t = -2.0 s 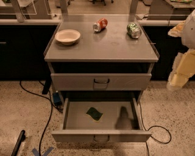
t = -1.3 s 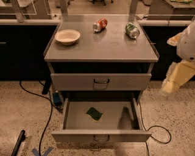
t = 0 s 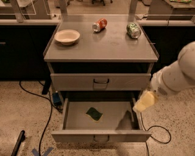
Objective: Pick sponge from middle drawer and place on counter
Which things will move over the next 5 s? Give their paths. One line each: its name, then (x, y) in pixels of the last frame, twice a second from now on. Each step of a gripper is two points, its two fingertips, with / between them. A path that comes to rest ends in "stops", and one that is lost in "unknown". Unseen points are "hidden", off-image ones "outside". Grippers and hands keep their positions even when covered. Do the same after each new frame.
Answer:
robot gripper with yellow fingers: (134, 110)/(152, 79) (123, 114)/(143, 87) (119, 117)/(140, 91) (114, 119)/(135, 99) (101, 119)/(122, 105) (92, 116)/(112, 103) (88, 115)/(107, 103) (86, 117)/(105, 104) (85, 119)/(103, 106) (84, 121)/(101, 108) (84, 122)/(100, 108)

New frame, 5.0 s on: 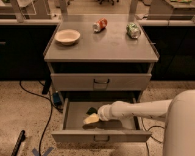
green and yellow sponge: (94, 115) (94, 115) (94, 115) (94, 115) (94, 115) (95, 114) (95, 113) (97, 111) (97, 111) (98, 109) (97, 108)
robot gripper with yellow fingers: (84, 122)/(100, 108) (84, 123)/(100, 109) (85, 123)/(103, 107) (89, 123)/(107, 107) (89, 123)/(107, 109) (89, 122)/(105, 111) (93, 119)/(104, 112) (94, 117)/(104, 112) (96, 116)/(103, 112) (98, 114)/(103, 111) (97, 112)/(102, 109)

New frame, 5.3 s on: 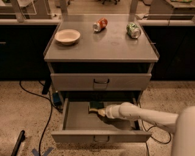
green and yellow sponge: (97, 107) (107, 106) (117, 110) (117, 109) (113, 107) (106, 106) (100, 102) (96, 98) (91, 86) (90, 63) (90, 48)
robot gripper with yellow fingers: (97, 110)/(102, 108) (108, 111)/(112, 109) (119, 115)/(123, 112) (118, 115)/(122, 112) (114, 113)/(119, 110) (108, 112)/(115, 107) (102, 109)/(111, 103) (98, 107)/(108, 98) (94, 94)/(105, 85) (93, 71)/(104, 61) (92, 55)/(103, 47)

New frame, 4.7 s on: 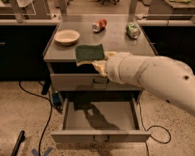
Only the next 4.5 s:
green and yellow sponge: (90, 55) (91, 45) (83, 36) (75, 32) (79, 31) (85, 32) (88, 33) (89, 40) (90, 46) (90, 51)
robot gripper with yellow fingers: (92, 63)/(103, 54) (93, 52)/(104, 44) (85, 42)/(95, 35) (77, 37)/(86, 31) (80, 34)/(88, 30) (86, 35)/(94, 30) (88, 36)/(96, 31) (84, 41)/(97, 31) (79, 46)/(98, 30) (76, 49)/(99, 30)

